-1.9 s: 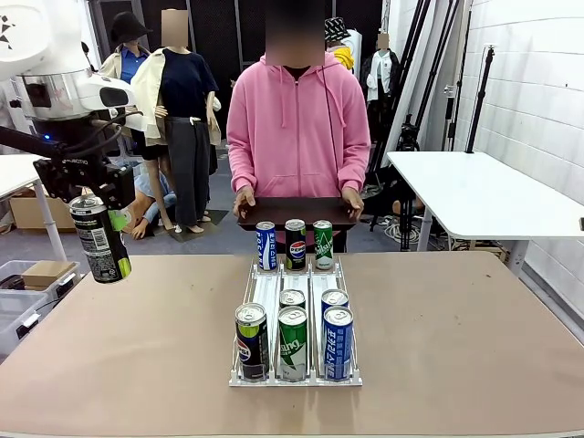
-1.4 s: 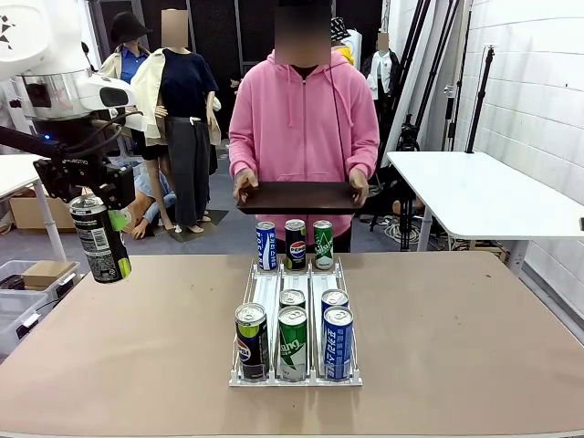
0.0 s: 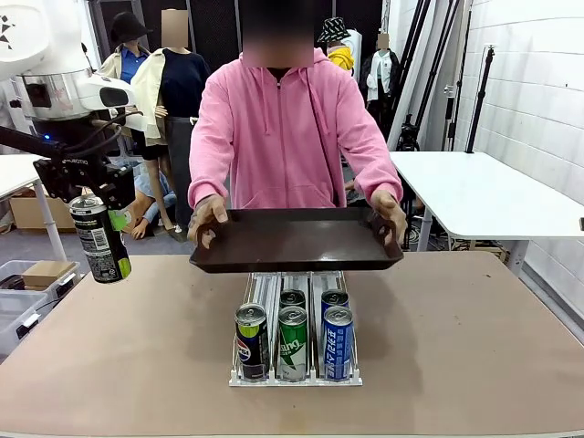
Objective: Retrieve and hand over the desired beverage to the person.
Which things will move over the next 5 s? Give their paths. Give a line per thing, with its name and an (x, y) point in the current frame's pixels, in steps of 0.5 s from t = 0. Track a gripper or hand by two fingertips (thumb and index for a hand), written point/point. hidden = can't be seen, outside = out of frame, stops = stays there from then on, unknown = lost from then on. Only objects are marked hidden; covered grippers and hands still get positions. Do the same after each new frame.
black and lime Pepsi can: (100, 239) (118, 232) (136, 225) (167, 216) (206, 208) (235, 206) (239, 221) (241, 230) stops
dark brown serving tray: (297, 240) (298, 244) (299, 248) (298, 252) (295, 256) stops
hand on the left: (224, 221)/(196, 245) (219, 225)/(197, 248) (215, 229)/(197, 252) (209, 235)/(196, 256) (202, 241)/(195, 260) (197, 246)/(194, 262) (199, 245)/(194, 261) stops
hand on the right: (385, 217)/(401, 242) (388, 220)/(402, 245) (392, 222)/(404, 248) (396, 228)/(403, 253) (400, 236)/(402, 260) (401, 243)/(400, 264) stops
robot's left gripper: (117, 227)/(86, 220) (119, 227)/(88, 221) (143, 220)/(112, 215) (183, 191)/(155, 187) (227, 184)/(202, 181) (249, 195)/(225, 192) (254, 210)/(232, 204) (254, 220)/(232, 214) (255, 221)/(233, 215) (258, 213)/(228, 204) (256, 191)/(222, 181)

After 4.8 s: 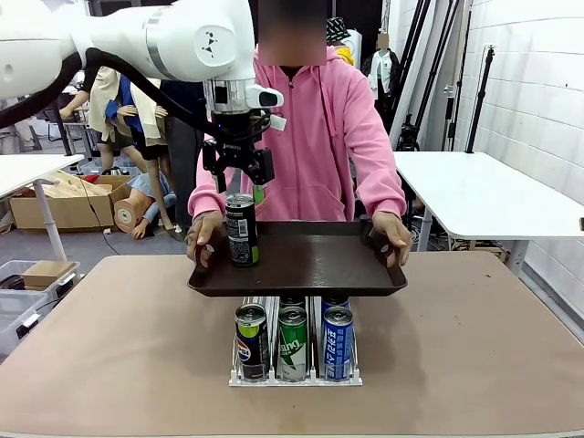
black and lime Pepsi can: (243, 230) (244, 230) (243, 230) (243, 230) (243, 228) (245, 224) (247, 192) (260, 154) (265, 161) (268, 183) (270, 207)
dark brown serving tray: (297, 259) (298, 259) (299, 259) (298, 259) (299, 258) (300, 254) (302, 221) (306, 179) (304, 181) (302, 200) (302, 224)
hand on the left: (201, 244)/(195, 261) (203, 243)/(196, 261) (202, 243)/(196, 261) (201, 243)/(195, 261) (202, 241)/(196, 260) (204, 237)/(198, 256) (210, 203)/(201, 225) (222, 171)/(224, 181) (236, 174)/(235, 184) (246, 191)/(240, 204) (250, 212)/(240, 226)
hand on the right: (403, 244)/(402, 264) (404, 244)/(404, 264) (406, 245)/(405, 264) (405, 245)/(404, 265) (405, 244)/(404, 263) (405, 241)/(405, 260) (398, 203)/(403, 225) (381, 163)/(388, 182) (366, 168)/(373, 183) (356, 192)/(363, 203) (354, 222)/(361, 229)
robot's left gripper: (257, 200)/(223, 190) (254, 189)/(220, 178) (255, 190)/(221, 179) (255, 190)/(221, 179) (255, 190)/(221, 179) (255, 171)/(219, 164) (212, 144)/(172, 150) (131, 122)/(100, 146) (87, 141)/(72, 177) (65, 190)/(61, 226) (70, 209)/(73, 242)

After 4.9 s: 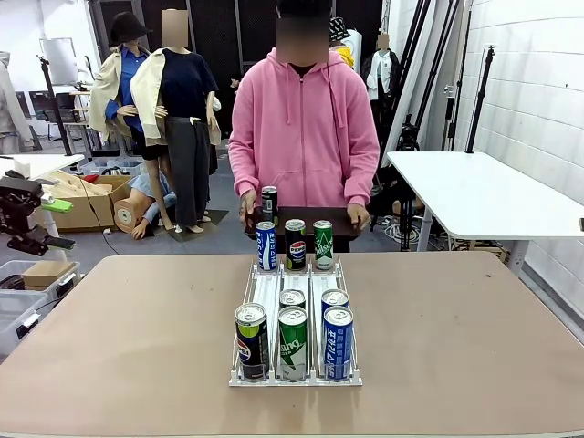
blue Pocari Sweat can: (266, 246) (266, 246) (266, 246) (265, 205) (265, 167) (263, 153) (262, 153) (261, 155) (264, 181) (267, 224) (267, 245)
hand on the left: (250, 212)/(243, 224) (249, 214)/(227, 234) (271, 230)/(255, 250) (265, 189)/(253, 207) (260, 151)/(254, 169) (256, 137)/(253, 155) (254, 136)/(252, 155) (254, 139)/(251, 157) (258, 163)/(253, 183) (267, 205)/(255, 225) (271, 225)/(254, 247)
robot's left gripper: (69, 208)/(73, 241) (70, 207)/(73, 240) (67, 206)/(71, 240) (34, 201)/(43, 238) (25, 199)/(37, 237) stops

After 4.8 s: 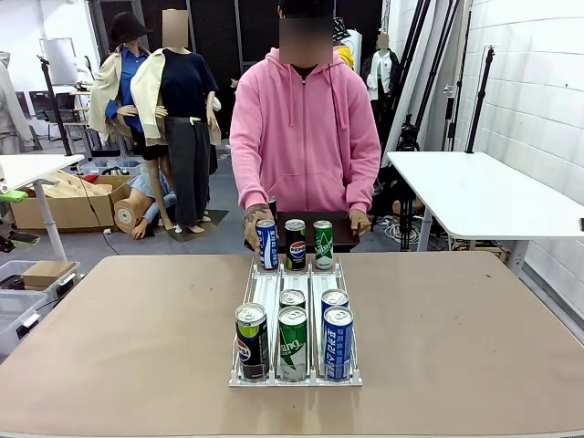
hand on the left: (272, 225)/(256, 245) (270, 225)/(251, 248) (243, 224)/(239, 248) (245, 217)/(235, 231) (241, 217)/(230, 231) (243, 215)/(232, 229) (247, 214)/(236, 228) stops
hand on the right: (353, 228)/(360, 235) (354, 228)/(360, 236) (353, 228)/(360, 235) (348, 225)/(354, 233) (345, 223)/(352, 231) (348, 221)/(355, 229) (352, 218)/(358, 228) stops
robot's right gripper: (579, 224)/outside (579, 224)/outside (579, 224)/outside (579, 224)/outside (579, 224)/outside (561, 222)/(577, 196) (536, 228)/(550, 202) (500, 232)/(510, 205) (458, 237)/(455, 214) (423, 253)/(409, 236) (396, 273)/(374, 267)

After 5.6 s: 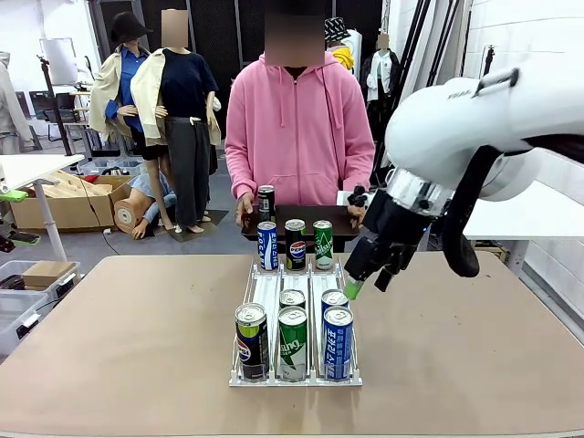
blue Pocari Sweat can: (338, 344) (338, 344) (338, 344) (338, 344) (338, 344) (338, 344) (339, 344) (339, 344) (339, 341) (350, 318) (391, 265)
blue Pocari Sweat can: (335, 325) (335, 325) (335, 325) (335, 325) (335, 325) (335, 325) hidden hidden hidden (335, 330) (337, 340)
robot's right gripper: (379, 290)/(349, 296) (369, 299)/(336, 310) (357, 311)/(323, 328) (355, 314)/(320, 333) (355, 317)/(320, 336) (356, 322)/(321, 341) (349, 325)/(324, 338) (348, 326)/(326, 337) (348, 326)/(326, 337) (356, 300)/(333, 311) (399, 244)/(377, 255)

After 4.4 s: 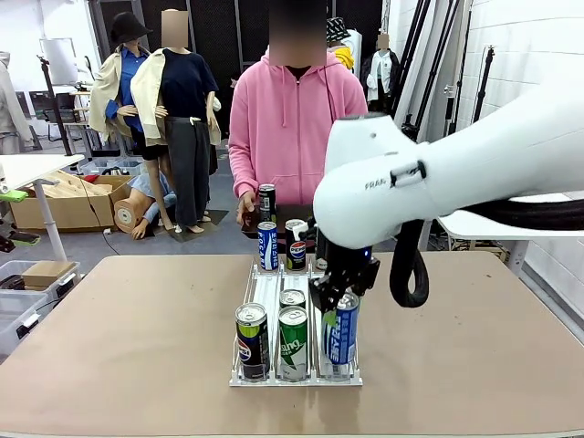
black and lime Pepsi can: (268, 204) (268, 204) (268, 203) (268, 203) (268, 203) (267, 201) (262, 184) (257, 179) (254, 189) (247, 215) (244, 229)
dark brown serving tray: (301, 221) (301, 220) (301, 220) (301, 220) (301, 220) (300, 218) (299, 202) (299, 201) (301, 214) (300, 242) (300, 257)
blue Pocari Sweat can: (342, 328) (383, 275) (425, 233) (461, 220) (473, 222) (472, 223) (472, 223) (472, 223) (472, 223) (471, 223) (452, 216)
blue Pocari Sweat can: (335, 328) (337, 338) (338, 344) stops
hand on the left: (252, 210)/(240, 224) (252, 210)/(240, 223) (252, 210)/(240, 223) (252, 210)/(240, 223) (253, 210)/(240, 223) (251, 207)/(239, 220) (247, 188)/(233, 204) (241, 185)/(224, 203) (235, 197)/(215, 217) (226, 226)/(205, 246) (221, 241)/(200, 262)
hand on the right: outside outside (357, 215)/(362, 226) (357, 215)/(363, 226) (358, 215)/(363, 226) (357, 213)/(361, 224) (357, 195)/(362, 207) (368, 190)/(371, 205) (384, 200)/(384, 219) (395, 227)/(394, 246) (399, 243)/(399, 261)
robot's right gripper: (353, 310)/(331, 321) (389, 255)/(367, 266) (431, 213)/(409, 223) (477, 199)/(456, 208) (483, 203)/(462, 212) (483, 203)/(462, 212) (483, 203)/(462, 212) (483, 203)/(462, 212) (483, 203)/(462, 212) (483, 203)/(462, 212) (472, 198)/(452, 207)

